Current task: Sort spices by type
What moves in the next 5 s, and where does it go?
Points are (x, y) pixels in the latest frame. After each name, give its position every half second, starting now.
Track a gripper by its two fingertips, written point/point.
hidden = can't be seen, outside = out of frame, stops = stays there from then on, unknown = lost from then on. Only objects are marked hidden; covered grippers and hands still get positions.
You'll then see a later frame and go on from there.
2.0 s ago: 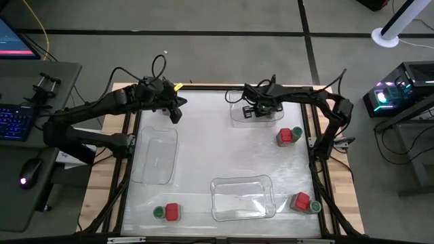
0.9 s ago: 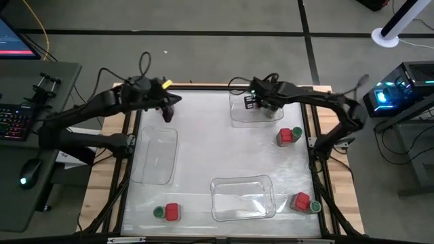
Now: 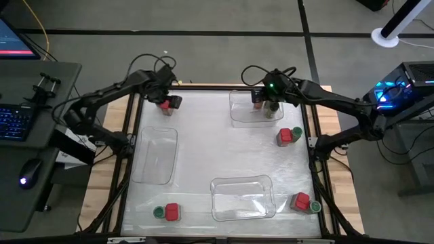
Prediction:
square spice jar with red lid: (166, 108) (166, 108) (166, 108) (167, 108) (174, 113) (159, 127) (163, 139) (168, 140) (168, 138) stops
robot's left gripper: (162, 102)/(174, 106) (160, 105)/(172, 107) (162, 101)/(173, 103) (163, 106)/(174, 107) (171, 109)/(177, 110) (155, 124)/(157, 131) (162, 135)/(162, 143) (168, 137)/(167, 145) (170, 131)/(168, 143) (167, 118)/(166, 131) (188, 96)/(193, 110)
robot's right gripper: (261, 92)/(261, 92) (261, 93)/(261, 93) (261, 93)/(261, 93) (260, 93)/(261, 93) (260, 93)/(260, 93) (259, 92)/(259, 92) (258, 92)/(258, 92) (258, 92)/(258, 92) (258, 92)/(258, 92) (256, 89)/(256, 89) (275, 127)/(275, 127)

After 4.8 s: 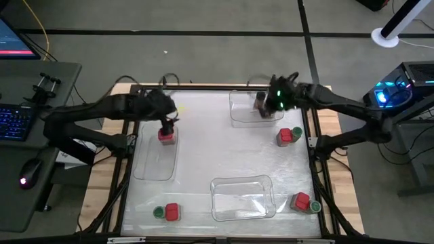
square spice jar with red lid: (284, 137) (284, 137) (285, 138) (280, 139) (251, 143) (221, 143) (202, 142) stops
robot's left gripper: (175, 104)/(180, 118) (197, 96)/(201, 111) (199, 99)/(202, 113) (198, 99)/(201, 113) (190, 96)/(194, 111) (187, 97)/(191, 111) (183, 96)/(187, 111) (199, 123)/(196, 137) (205, 136)/(198, 147) stops
robot's right gripper: (265, 106)/(265, 106) (285, 138)/(285, 138) (285, 134)/(285, 134) (280, 135)/(280, 135) (251, 142)/(251, 142) (217, 141)/(217, 141) (212, 134)/(212, 134) (249, 131)/(249, 131) (258, 132)/(258, 132) stops

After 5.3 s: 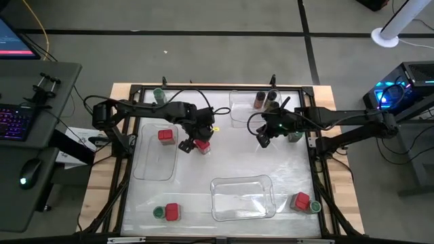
square spice jar with red lid: (203, 146) (203, 146) (203, 146) (203, 146) (205, 129) (175, 118) (153, 128) (151, 131) (149, 131) (150, 136) hidden
robot's left gripper: (205, 136)/(198, 147) (205, 137)/(197, 147) (206, 137)/(198, 147) (206, 139)/(198, 149) (208, 128)/(205, 135) (160, 116)/(163, 124) (150, 124)/(153, 131) (150, 125)/(155, 131) (140, 129)/(148, 131) (144, 134)/(153, 135) (149, 134)/(157, 135)

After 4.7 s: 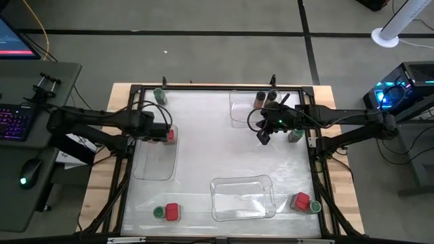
robot's left gripper: (147, 134)/(155, 135) (148, 133)/(156, 135) (147, 133)/(155, 136) (148, 134)/(154, 139) (156, 129)/(157, 137) (159, 128)/(157, 137) (159, 123)/(158, 134) (166, 135)/(166, 139) (168, 162)/(168, 162) (173, 189)/(173, 189) (170, 208)/(170, 208)
robot's right gripper: (256, 125)/(256, 125) (256, 125)/(256, 125) (256, 125)/(256, 125) (255, 124)/(255, 124) (255, 124)/(255, 124) (255, 124)/(255, 124) (255, 124)/(255, 124) (254, 125)/(254, 125) (251, 121)/(251, 121) (245, 126)/(245, 126) (247, 153)/(247, 153)

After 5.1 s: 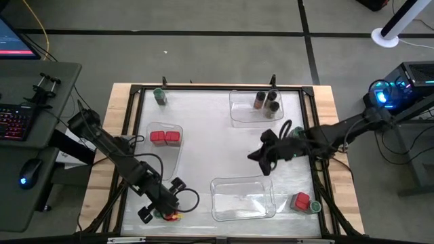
square spice jar with red lid: (172, 212) (172, 212) (176, 205) (176, 200) hidden hidden hidden hidden hidden hidden (207, 159)
robot's left gripper: (172, 210)/(172, 210) (177, 211)/(177, 211) (187, 194)/(187, 194) (195, 174)/(195, 174) (178, 200)/(178, 200) (176, 202)/(176, 202) (194, 188)/(194, 188) (209, 157)/(209, 157) (229, 144)/(229, 144) (205, 148)/(205, 148) (194, 159)/(194, 159)
robot's right gripper: (248, 157)/(248, 157) (245, 166)/(245, 166) (245, 167)/(245, 167) (245, 168)/(246, 168) (245, 168)/(245, 168) (245, 168)/(245, 167) (245, 168)/(245, 168) (245, 168)/(245, 168) (245, 167)/(245, 167) (239, 157)/(239, 157) (239, 147)/(239, 147)

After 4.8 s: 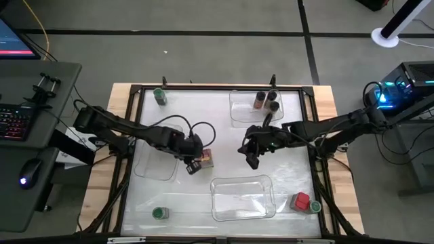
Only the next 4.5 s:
square spice jar with red lid: (204, 159) (211, 159) (218, 160) (218, 160) (218, 160) (219, 159) (220, 157) (220, 154) (221, 150) (222, 147)
robot's left gripper: (195, 157)/(195, 157) (194, 158)/(194, 158) (224, 146)/(224, 146) (212, 149)/(212, 149) (205, 167)/(205, 167) (213, 168)/(213, 168) (213, 161)/(213, 161) (212, 156)/(212, 156) (212, 155)/(212, 155) (212, 152)/(212, 152)
robot's right gripper: (238, 151)/(238, 151) (236, 143)/(236, 143) (242, 149)/(242, 149) (239, 149)/(239, 149) (228, 150)/(228, 150) (226, 149)/(226, 149) (226, 150)/(226, 150) (225, 149)/(225, 149) (222, 148)/(222, 148) (216, 148)/(216, 148)

